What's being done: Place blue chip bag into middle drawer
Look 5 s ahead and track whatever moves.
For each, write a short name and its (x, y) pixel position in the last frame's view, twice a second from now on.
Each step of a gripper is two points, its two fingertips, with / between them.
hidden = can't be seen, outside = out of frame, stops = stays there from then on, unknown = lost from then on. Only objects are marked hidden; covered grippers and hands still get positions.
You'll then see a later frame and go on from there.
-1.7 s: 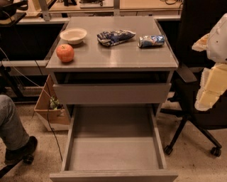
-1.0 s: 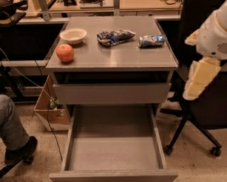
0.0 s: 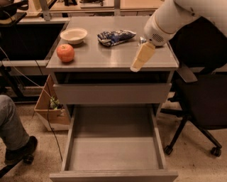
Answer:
blue chip bag: (115, 38) (115, 38) (115, 38) (115, 38) (115, 38) (115, 38) (114, 38) (110, 38) (104, 38) (105, 38) (108, 36)
robot gripper: (134, 70)/(145, 31) (132, 67)/(145, 30) (124, 59)/(137, 28) (114, 51)/(126, 27) (104, 48)/(115, 26) (102, 48)/(112, 28) (101, 49)/(111, 29) (101, 50)/(110, 31) (107, 42)/(107, 36) (111, 35)/(111, 32) (115, 30)/(115, 28)

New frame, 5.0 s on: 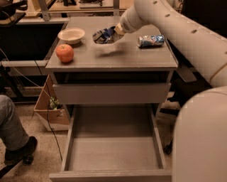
blue chip bag: (108, 36) (110, 44) (110, 49) (109, 53) (109, 56) (108, 76) (106, 97) (105, 109) (103, 114) (102, 127) (102, 139)
robot gripper: (115, 30)/(115, 28) (119, 37)/(119, 34) (120, 42)/(120, 39) (119, 46)/(120, 43) (119, 49)/(120, 46) (119, 70)/(119, 67) (117, 91)/(118, 87) (116, 103)/(117, 100) (115, 109)/(116, 105) (114, 124)/(115, 120) (112, 137)/(114, 133)

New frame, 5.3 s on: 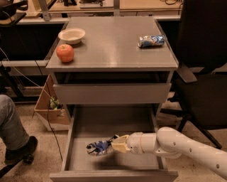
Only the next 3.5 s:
blue chip bag: (102, 147) (103, 148) (103, 149) (104, 149) (106, 149) stops
robot gripper: (111, 144)/(113, 141) (111, 146)/(113, 142) (111, 147)/(113, 144) (111, 147)/(112, 144) (108, 151)/(116, 140) (108, 156)/(122, 136) (115, 156)/(129, 134) (120, 154)/(130, 128)

